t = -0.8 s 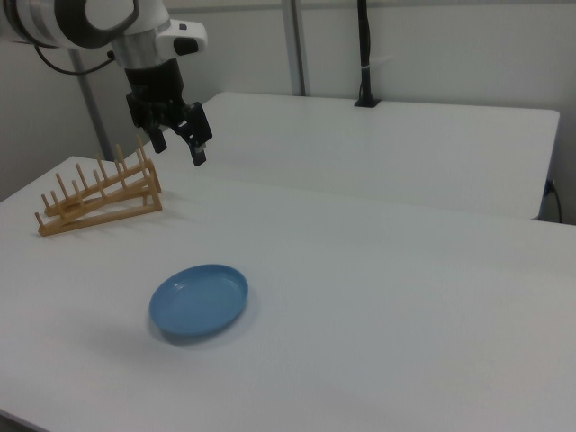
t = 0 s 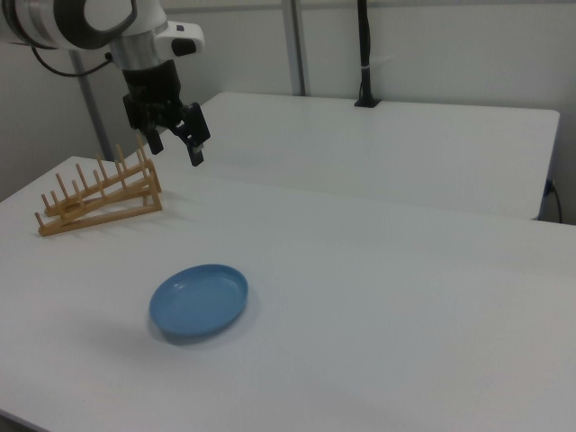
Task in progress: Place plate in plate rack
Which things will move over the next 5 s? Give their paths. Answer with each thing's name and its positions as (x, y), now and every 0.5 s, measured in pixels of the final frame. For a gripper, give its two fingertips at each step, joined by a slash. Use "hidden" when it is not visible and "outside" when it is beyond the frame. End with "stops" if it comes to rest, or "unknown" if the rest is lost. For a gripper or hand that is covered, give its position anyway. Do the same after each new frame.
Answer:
blue plate: (199, 301) (199, 301) (199, 301) (199, 301) (200, 296) (202, 290) (202, 280) (155, 192) (115, 139) (83, 131) (56, 125)
black robot gripper: (157, 152)/(196, 164) (151, 193)/(205, 194) (177, 235)/(226, 238) (205, 277)/(249, 283) (221, 287)/(253, 292) (230, 282)/(248, 285) (238, 274)/(242, 275) (185, 184)/(190, 186) (136, 132)/(140, 134) (92, 128)/(95, 130) (55, 127)/(57, 128)

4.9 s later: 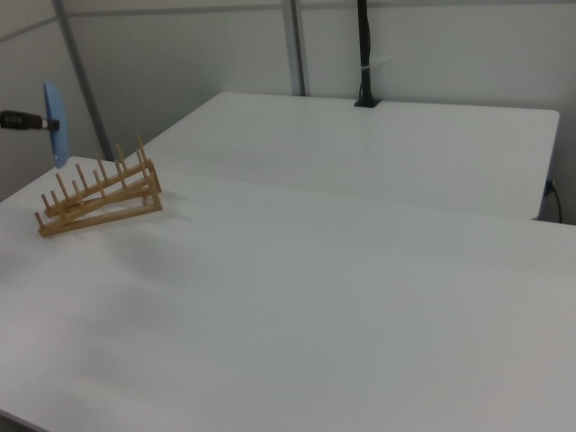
blue plate: (57, 124) (54, 131) (51, 137) (50, 144) (54, 152) (57, 160) (61, 167) (65, 174) stops
black robot gripper: (56, 124)/(58, 126) (52, 137)/(54, 139) (48, 150)/(49, 152) (47, 161)/(48, 163) (52, 169)/(53, 170) (56, 176)/(57, 178) (48, 156)/(51, 166) (39, 136)/(45, 154) (41, 121)/(47, 136) (48, 110)/(51, 115) (80, 120)/(100, 130)

